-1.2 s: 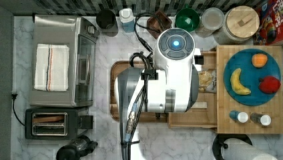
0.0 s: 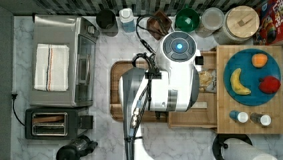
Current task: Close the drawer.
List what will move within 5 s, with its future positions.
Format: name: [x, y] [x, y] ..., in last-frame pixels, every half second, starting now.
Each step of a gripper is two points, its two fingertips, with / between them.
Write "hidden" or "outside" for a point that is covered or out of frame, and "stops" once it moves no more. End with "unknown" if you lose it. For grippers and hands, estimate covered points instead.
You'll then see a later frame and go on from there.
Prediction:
wooden drawer with black handle: [192, 89] [192, 89] [192, 89] [192, 89] [192, 89] [192, 89] [194, 89] [200, 89] [213, 89] [231, 89] [239, 89]
bag of potato chips: [199, 80] [199, 80] [199, 80] [199, 80] [199, 80] [199, 80] [200, 80] [206, 80] [211, 80] hidden hidden
pale rectangular block: [195, 105] [195, 105] [195, 105] [195, 105] [195, 105] [195, 105] [196, 105] [202, 105] [207, 105] hidden hidden
gripper: [168, 77]/[159, 69] [162, 82]/[143, 73] [154, 84]/[137, 79] [150, 85]/[143, 84] [149, 86]/[145, 86] [149, 91]/[145, 91] [155, 91]/[152, 92] [162, 90]/[159, 91] [174, 89]/[171, 89] [196, 87]/[192, 87] [202, 86]/[198, 87]

